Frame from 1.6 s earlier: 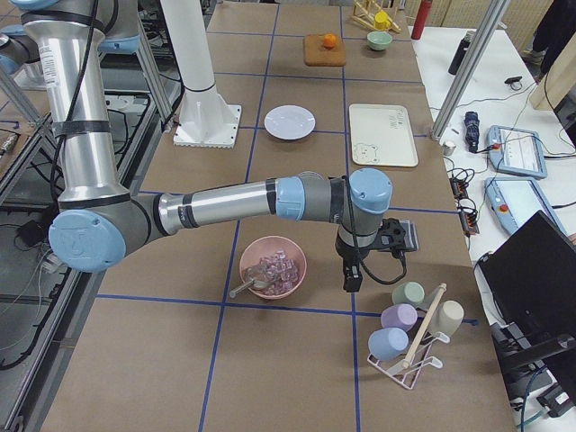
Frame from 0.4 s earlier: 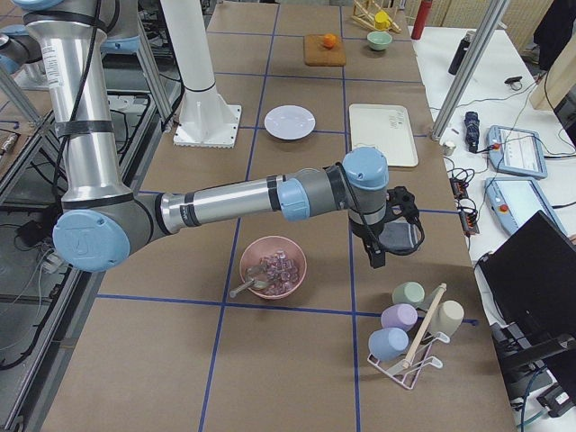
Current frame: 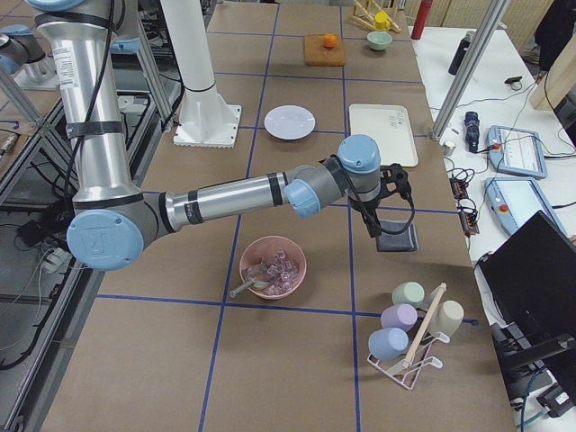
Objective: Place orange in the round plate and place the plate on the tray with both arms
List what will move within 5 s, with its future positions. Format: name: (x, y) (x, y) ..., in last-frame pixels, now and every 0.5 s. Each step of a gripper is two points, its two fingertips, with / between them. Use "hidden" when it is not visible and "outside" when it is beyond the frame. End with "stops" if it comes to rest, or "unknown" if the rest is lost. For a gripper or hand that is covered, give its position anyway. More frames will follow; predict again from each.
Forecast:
orange: (329, 41) (329, 41) (329, 41) (329, 41) (329, 41) (330, 44) (333, 54) (336, 64) (317, 87) (292, 114) (287, 117)
robot's left gripper: outside (343, 5)/(338, 11) (335, 27)/(331, 34) (333, 34)/(328, 41) (331, 39)/(327, 46) (333, 41)/(329, 46) (347, 38)/(345, 43) (339, 60)/(340, 67) (312, 93)/(313, 103) (291, 111)/(291, 121) (285, 115)/(284, 126)
robot's right gripper: (362, 206)/(373, 233) (354, 178)/(357, 203) (336, 170)/(336, 193) (334, 170)/(335, 193) (334, 171)/(335, 194) (335, 169)/(335, 193) (336, 163)/(333, 187) (332, 154)/(327, 177) (324, 155)/(318, 178) (322, 154)/(316, 177) (321, 152)/(315, 175)

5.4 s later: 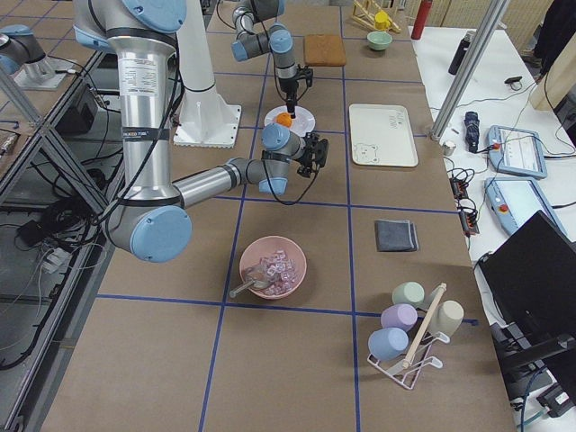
orange: (284, 120) (284, 120) (284, 120) (284, 120) (284, 119) (286, 116) (288, 114) (304, 104) (328, 90) (359, 101) (386, 114)
white round plate: (290, 122) (290, 122) (290, 122) (290, 122) (291, 121) (293, 120) (295, 118) (305, 107) (321, 92) (352, 102) (380, 115)
robot's left gripper: (294, 106)/(293, 118) (331, 67)/(328, 78) (345, 36)/(341, 47) (348, 9)/(346, 17) outside/(343, 4) outside/(341, 4) outside/(341, 4) outside/(339, 4) outside/(335, 3) outside/(330, 3) outside/(327, 2)
robot's right gripper: (320, 148)/(314, 171) (312, 139)/(305, 161) (300, 122)/(292, 142) (287, 121)/(279, 140) (280, 125)/(271, 143) (278, 126)/(274, 134) (283, 122)/(282, 125) (287, 114)/(286, 115) (303, 98)/(303, 99) (337, 96)/(337, 97) (368, 117)/(367, 118)

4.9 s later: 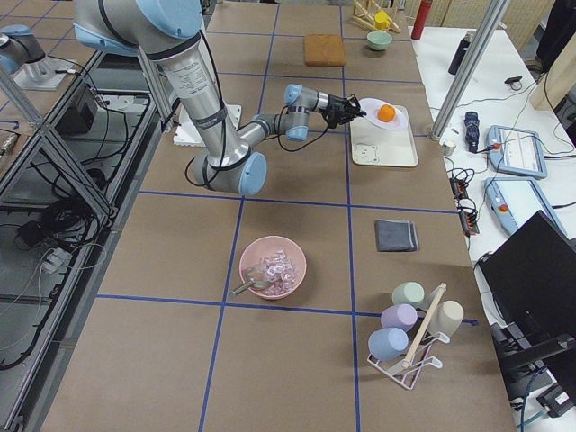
white round plate: (380, 114) (379, 120) (379, 125) stops
robot's right gripper: (365, 115)/(365, 116) (370, 124)/(370, 125) (359, 120)/(355, 127) (349, 130)/(344, 147) (356, 157)/(358, 172) (372, 178)/(381, 195) (374, 213)/(387, 236) (330, 265)/(338, 294) (321, 271)/(328, 300) (324, 269)/(333, 298) (326, 263)/(335, 292)

